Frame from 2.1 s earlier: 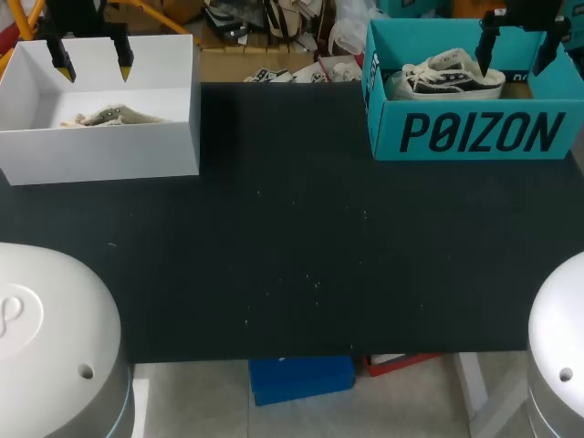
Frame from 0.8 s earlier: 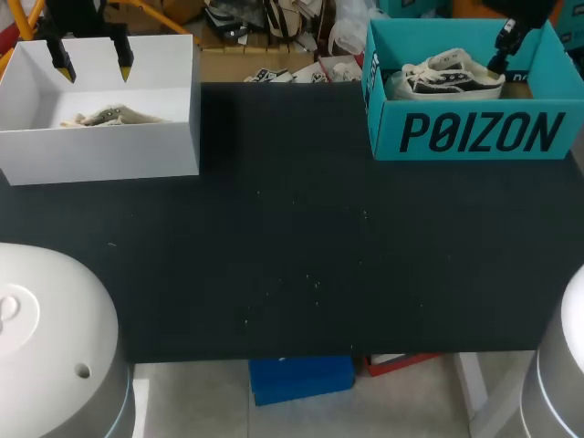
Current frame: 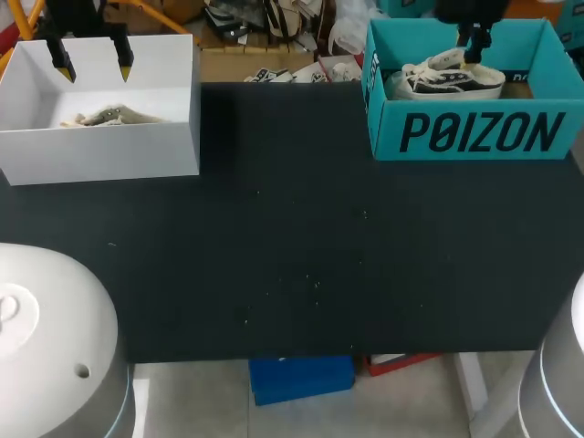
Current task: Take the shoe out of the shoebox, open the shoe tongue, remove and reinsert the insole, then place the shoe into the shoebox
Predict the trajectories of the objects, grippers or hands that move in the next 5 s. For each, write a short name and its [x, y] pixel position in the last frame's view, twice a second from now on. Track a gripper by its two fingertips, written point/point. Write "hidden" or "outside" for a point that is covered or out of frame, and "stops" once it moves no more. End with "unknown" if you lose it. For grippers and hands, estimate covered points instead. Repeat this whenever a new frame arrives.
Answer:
black and white canvas shoe: [445, 80] [445, 80] [445, 80] [445, 80] [445, 80] [445, 79] [448, 73] [458, 61] [468, 50] [417, 65] [352, 122]
robot's right gripper: [464, 68]/[460, 49] [455, 73]/[453, 58] [454, 80]/[451, 66] [453, 87]/[450, 74] [451, 97]/[449, 85] [447, 94]/[447, 93] [455, 78]/[455, 78] [482, 61]/[482, 60] [482, 54]/[482, 53] [422, 75]/[422, 74] [356, 132]/[356, 131]

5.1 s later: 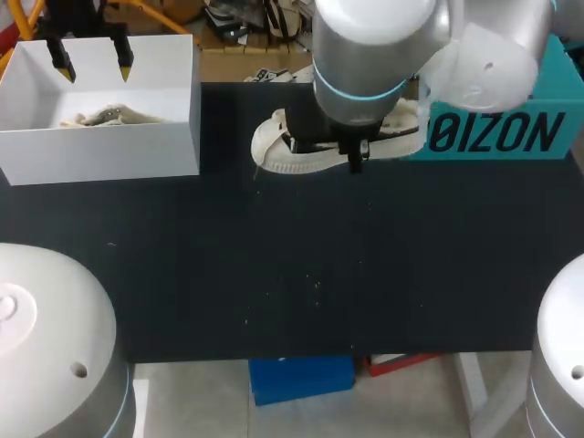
black and white canvas shoe: [339, 134] [309, 182] [296, 210] [295, 220] stops
robot's right gripper: [346, 146]/[346, 145] [310, 191]/[310, 190] [301, 224]/[301, 224] [298, 239]/[297, 229] [308, 235]/[301, 194] [324, 217]/[310, 175] [327, 218]/[313, 177] [327, 215]/[316, 174] [340, 212]/[334, 172] [346, 223]/[342, 185] [348, 225]/[343, 190]

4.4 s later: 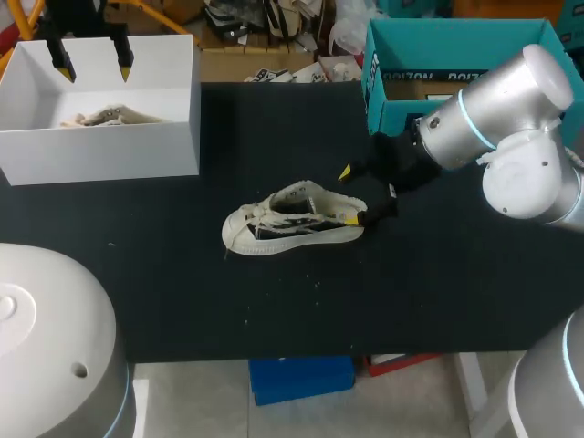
robot's left gripper: [75, 78]/[122, 79] [75, 78]/[122, 79] [75, 78]/[122, 79] [75, 78]/[122, 79] [75, 78]/[122, 79] [75, 78]/[122, 79] [97, 77]/[147, 72] [147, 88]/[197, 89] [151, 85]/[201, 86] [205, 121]/[255, 126] [242, 153]/[291, 160]
robot's right gripper: [345, 224]/[341, 185] [349, 223]/[344, 188] [346, 231]/[341, 197] [339, 237]/[335, 203] stops

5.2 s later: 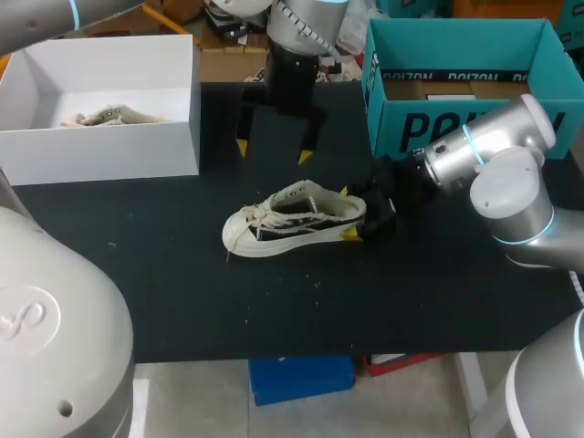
robot's left gripper: [245, 152]/[293, 161] [260, 164]/[307, 176] [270, 189]/[315, 202] [278, 195]/[319, 209] [280, 203]/[315, 217] [285, 211]/[291, 213] [286, 201]/[287, 202] [272, 198]/[273, 199] [253, 213]/[254, 213] [217, 222]/[247, 228] [216, 201]/[251, 207]

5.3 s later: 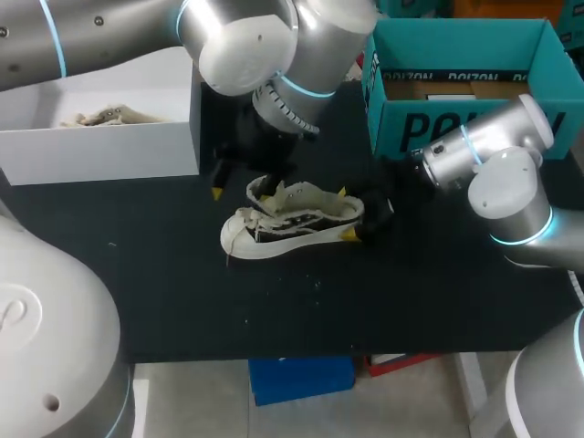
robot's left gripper: [216, 195]/[251, 201] [230, 192]/[264, 199] [236, 193]/[260, 199] [253, 197]/[254, 197] [242, 207]/[243, 207] [236, 224]/[237, 224] [222, 217]/[254, 222] [239, 183]/[279, 199] [286, 195]/[290, 199] [289, 197]/[289, 197] [291, 193]/[291, 193]

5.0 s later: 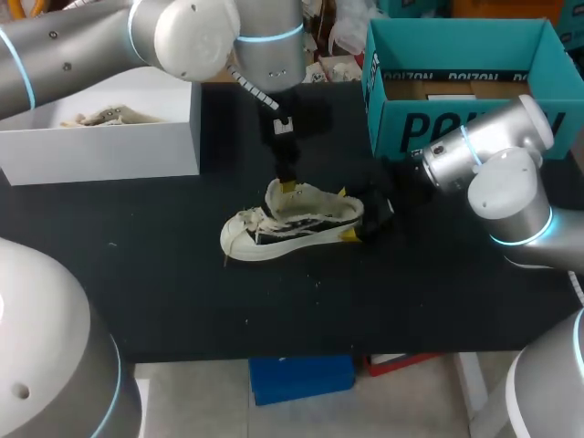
robot's left gripper: [291, 193]/[291, 193] [293, 197]/[293, 197] [305, 207]/[305, 207] [316, 220]/[316, 220] [317, 235]/[317, 235] [318, 238]/[318, 238] [314, 236]/[315, 239] [309, 234]/[313, 243] [304, 232]/[308, 244] [294, 223]/[299, 236] [284, 224]/[285, 227]

